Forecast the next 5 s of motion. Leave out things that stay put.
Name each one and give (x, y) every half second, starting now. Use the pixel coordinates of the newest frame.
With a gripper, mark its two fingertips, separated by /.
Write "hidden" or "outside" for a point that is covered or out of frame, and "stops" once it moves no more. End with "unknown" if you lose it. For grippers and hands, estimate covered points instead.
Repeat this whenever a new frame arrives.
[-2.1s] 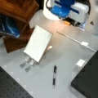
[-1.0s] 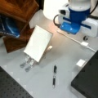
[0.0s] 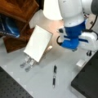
gripper: (75, 51)/(88, 55) (77, 55)/(89, 59) (78, 62)/(89, 63) (78, 62)/(90, 63) (77, 63)/(87, 62) (76, 63)/(85, 62) (78, 67)/(86, 64) (78, 67)/(87, 64) (79, 66)/(87, 64) (81, 66)/(84, 65) (82, 65)/(83, 65)

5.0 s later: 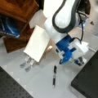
black jewelry box lid: (92, 80) (92, 79) (94, 78) (96, 78) (96, 79) hidden hidden hidden hidden hidden hidden
gripper: (82, 65)/(83, 65) (84, 63)/(85, 63) (88, 60)/(89, 59) (96, 58)/(96, 58) outside outside outside outside outside outside outside

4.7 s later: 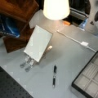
gripper: outside outside outside outside outside outside (96, 24)/outside (93, 23)/outside (93, 24)/outside (91, 26)/outside (96, 31)/outside

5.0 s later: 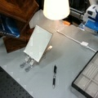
gripper: (96, 31)/outside (96, 35)/(96, 35) (95, 36)/(95, 36) (92, 37)/(92, 37) (88, 39)/(88, 39) (87, 42)/(87, 42) (89, 42)/(89, 42) (89, 45)/(89, 45) (88, 46)/(88, 46) (89, 47)/(89, 47) (89, 46)/(89, 46)

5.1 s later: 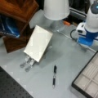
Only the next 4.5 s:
gripper: (89, 45)/(89, 45) (90, 40)/(90, 40) (91, 35)/(91, 35) (89, 32)/(92, 33) (84, 28)/(95, 32) (81, 26)/(93, 31) (77, 26)/(89, 32) (73, 25)/(86, 30) (69, 26)/(82, 32) (67, 29)/(80, 35)

